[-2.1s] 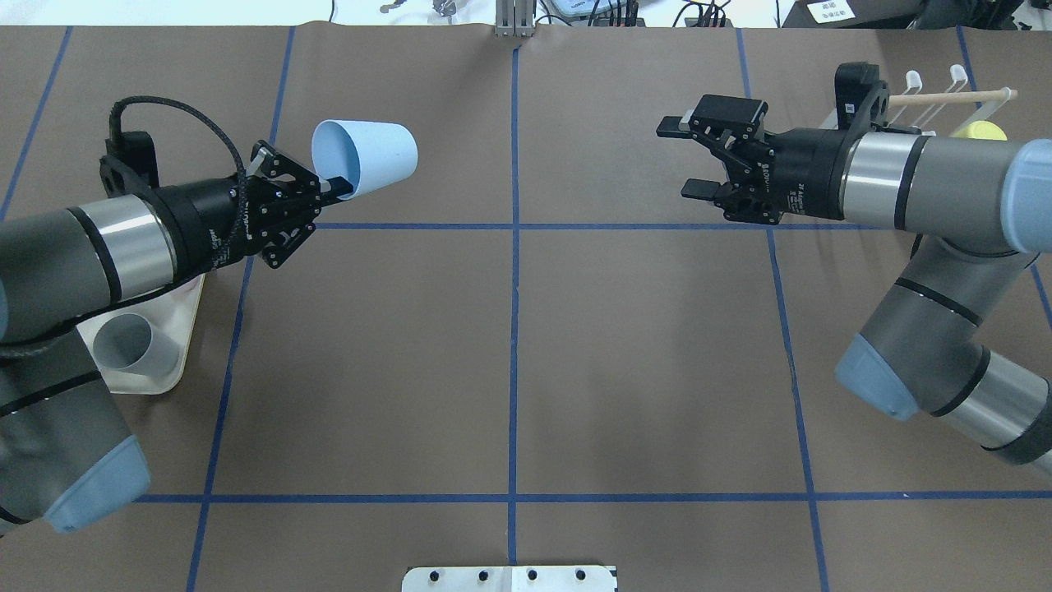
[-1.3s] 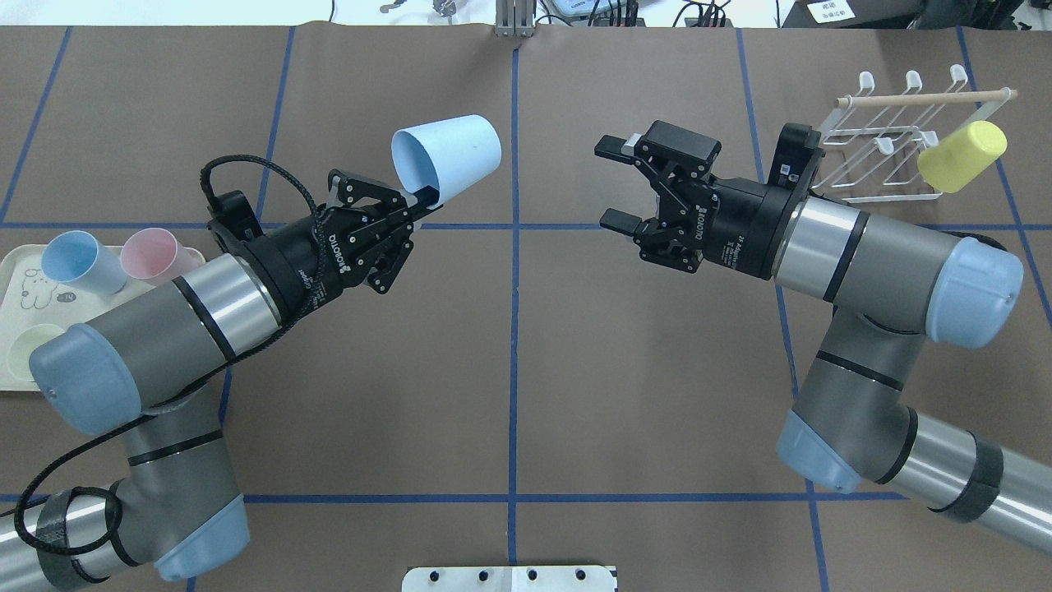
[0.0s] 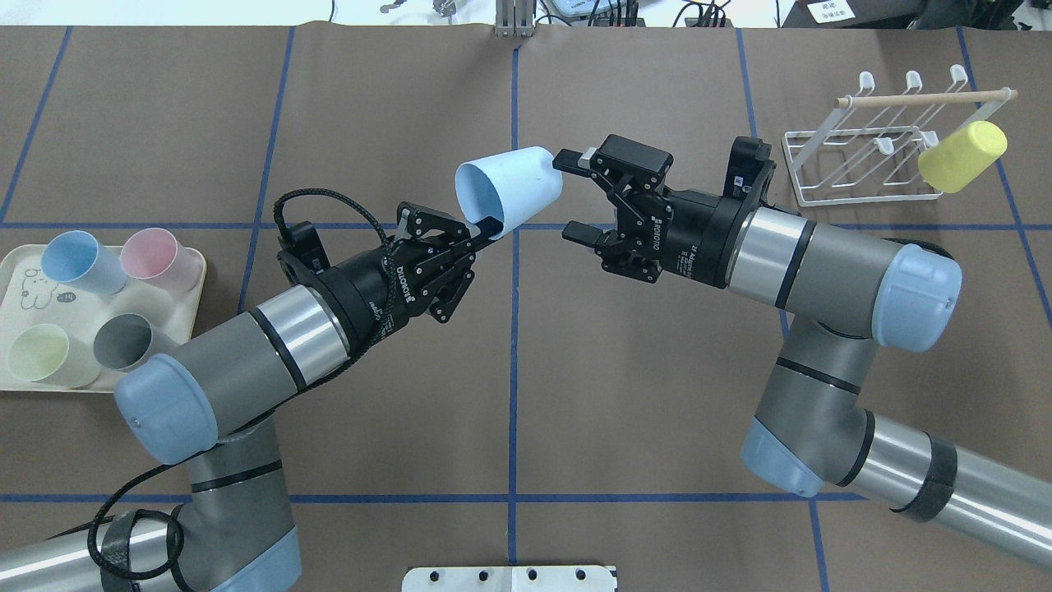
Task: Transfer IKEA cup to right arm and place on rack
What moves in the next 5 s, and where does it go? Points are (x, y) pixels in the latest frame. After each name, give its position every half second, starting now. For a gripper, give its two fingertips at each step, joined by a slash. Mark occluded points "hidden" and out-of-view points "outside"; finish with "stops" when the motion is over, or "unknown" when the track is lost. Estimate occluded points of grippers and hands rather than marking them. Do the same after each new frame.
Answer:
pale blue cup: (510, 187) (535, 208) (543, 213) (549, 217) (558, 209) (581, 176) (634, 140) (710, 137) (817, 133) (888, 111) (952, 109)
robot's left gripper: (505, 234)/(505, 233) (526, 251)/(525, 249) (531, 251)/(531, 250) (541, 249)/(541, 248) (539, 265)/(538, 230) (523, 281)/(523, 217) (510, 280)/(526, 225) (487, 260)/(514, 208) (447, 228)/(482, 173) (379, 190)/(422, 131) (279, 202)/(347, 164)
robot's right gripper: (554, 161)/(563, 225) (550, 165)/(559, 228) (548, 168)/(556, 231) (546, 169)/(555, 229) (547, 172)/(554, 219) (577, 128)/(582, 177) (625, 91)/(640, 130) (707, 102)/(735, 126) (805, 117)/(840, 127) (872, 70)/(913, 83) (935, 78)/(985, 78)

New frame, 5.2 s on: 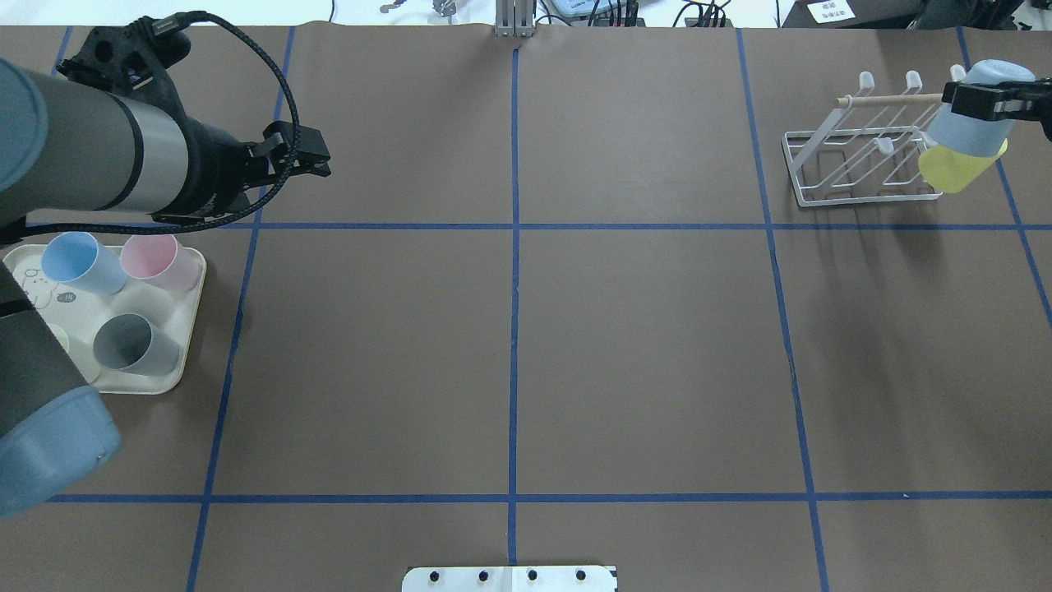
pale blue cup: (978, 109) (972, 102) (965, 104) (959, 105) (954, 105) (949, 119) (934, 138) (915, 157) stops
robot's left gripper: (250, 202)/(321, 169) (213, 203)/(287, 175) (213, 204)/(286, 176) (213, 205)/(287, 177) (214, 206)/(287, 178) (212, 207)/(285, 179) (208, 210)/(280, 182) (201, 205)/(274, 178) (100, 166)/(183, 151) (9, 176)/(91, 177) (1, 202)/(74, 205)
robot's right gripper: (947, 90)/(999, 86) (939, 86)/(994, 80) (934, 90)/(988, 83) (928, 92)/(981, 85) (922, 91)/(974, 83) (926, 98)/(979, 90) (919, 99)/(989, 88) (913, 93)/(981, 82) (924, 70)/(997, 60) (876, 58)/(943, 64) (762, 67)/(820, 93)

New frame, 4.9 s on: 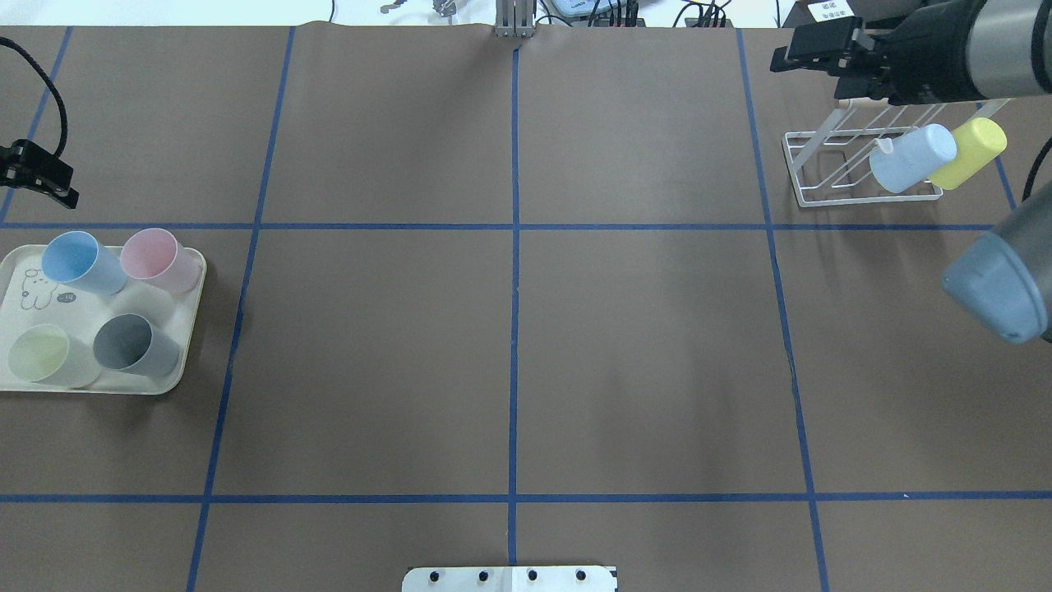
blue cup: (84, 263) (84, 263) (84, 263) (84, 263) (84, 263) (84, 263) (84, 263) (77, 256) (52, 226) (27, 196) (56, 147)
robot's left gripper: outside/(73, 202) (5, 220)/(70, 222) (1, 236)/(63, 239) (5, 242)/(62, 244) (13, 246)/(61, 247) (20, 247)/(60, 248) (28, 251)/(65, 253) (50, 254)/(60, 255) (47, 249)/(48, 249) outside outside
robot's right gripper: (780, 63)/(840, 87) (694, 86)/(751, 119) (661, 101)/(719, 135) (656, 106)/(713, 140) stops

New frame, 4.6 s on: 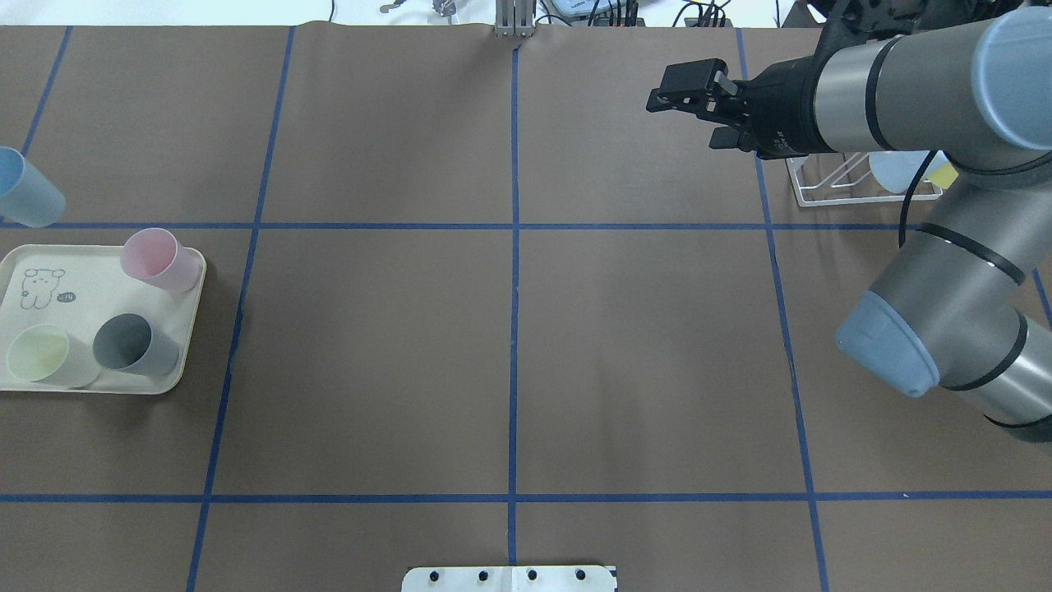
blue cup: (20, 187) (69, 131) (154, 99) (317, 123) (401, 118) (436, 110) (470, 144) (504, 178) (523, 179) (529, 189) (539, 195)
robot's left gripper: outside outside (124, 103)/(125, 103) (297, 145)/(297, 144) (393, 157)/(394, 155) (418, 151)/(418, 149) (465, 209)/(465, 207) (495, 226)/(495, 224) (513, 227)/(512, 225) (519, 236)/(519, 235) (536, 243)/(535, 241)
robot's right gripper: (652, 105)/(710, 139) (650, 102)/(706, 139) (643, 84)/(687, 137) (635, 72)/(666, 138) (614, 66)/(633, 140) (584, 92)/(597, 166) (569, 104)/(584, 177) (562, 118)/(578, 188) (554, 134)/(572, 202) (550, 142)/(569, 209) (549, 146)/(568, 212)

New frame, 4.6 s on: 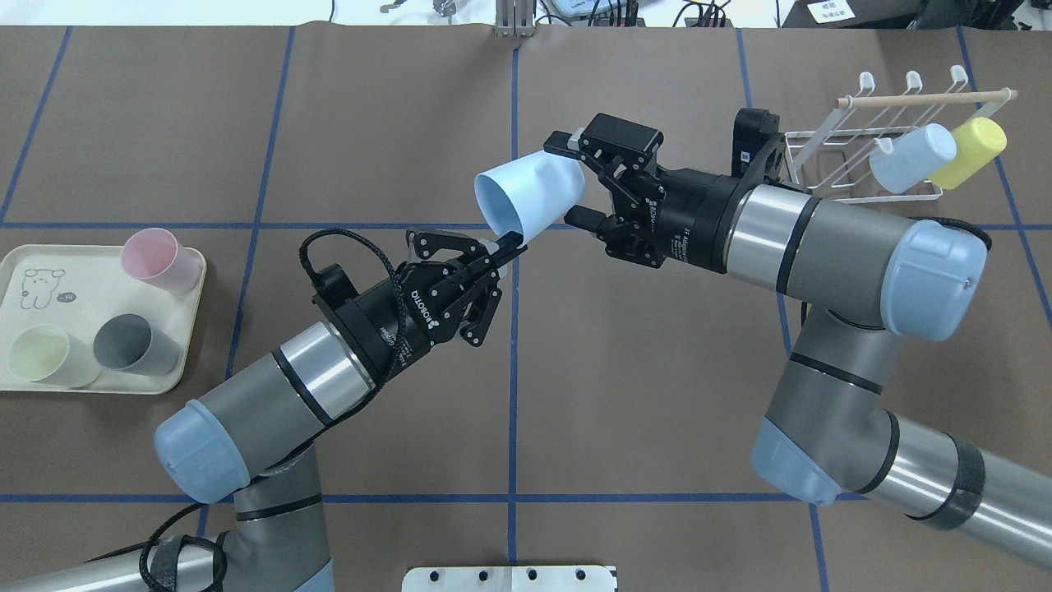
blue cup: (531, 192) (541, 196) (552, 201) (560, 204) (558, 203) (576, 181) (642, 116) (725, 62) (812, 41) (875, 76) (877, 96)
robot's left gripper: (522, 239)/(521, 238) (541, 245)/(541, 244) (549, 251)/(548, 249) (554, 246)/(554, 244) (546, 272)/(534, 232) (520, 292)/(499, 225) (484, 290)/(476, 227) (442, 254)/(463, 194) (349, 184)/(385, 118) (275, 169)/(329, 114) (268, 172)/(324, 118)
robot's right gripper: (549, 144)/(568, 210) (549, 147)/(568, 213) (549, 149)/(568, 214) (548, 149)/(567, 213) (547, 156)/(562, 203) (575, 120)/(589, 167) (643, 63)/(663, 102) (724, 9)/(756, 42) outside/(857, 19) (852, 57)/(907, 62) (857, 79)/(912, 81)

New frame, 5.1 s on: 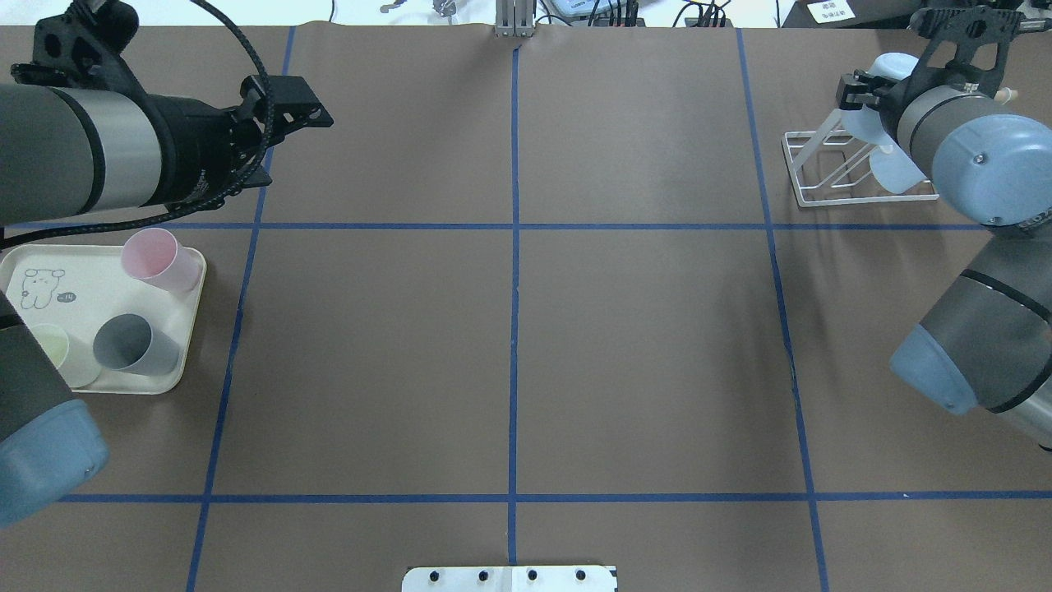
blue cup: (878, 99) (884, 101) (891, 104) (892, 110) (876, 134) (860, 154) (855, 159) (855, 159) hidden hidden hidden
robot's left gripper: (268, 172)/(324, 119) (270, 173)/(326, 120) (272, 177)/(328, 124) (273, 179)/(329, 126) (272, 179)/(328, 126) (271, 179)/(328, 126) (253, 175)/(311, 123) (122, 166)/(193, 130) outside/(49, 251) outside/(8, 301) outside/(26, 304)
robot's right gripper: (858, 79)/(913, 82) (867, 81)/(922, 82) (871, 87)/(927, 87) (873, 94)/(928, 94) (866, 103)/(919, 103) (848, 100)/(919, 100) (842, 86)/(916, 86) (832, 82)/(909, 85) (743, 119)/(809, 140) (670, 151)/(731, 184) (641, 154)/(697, 195)

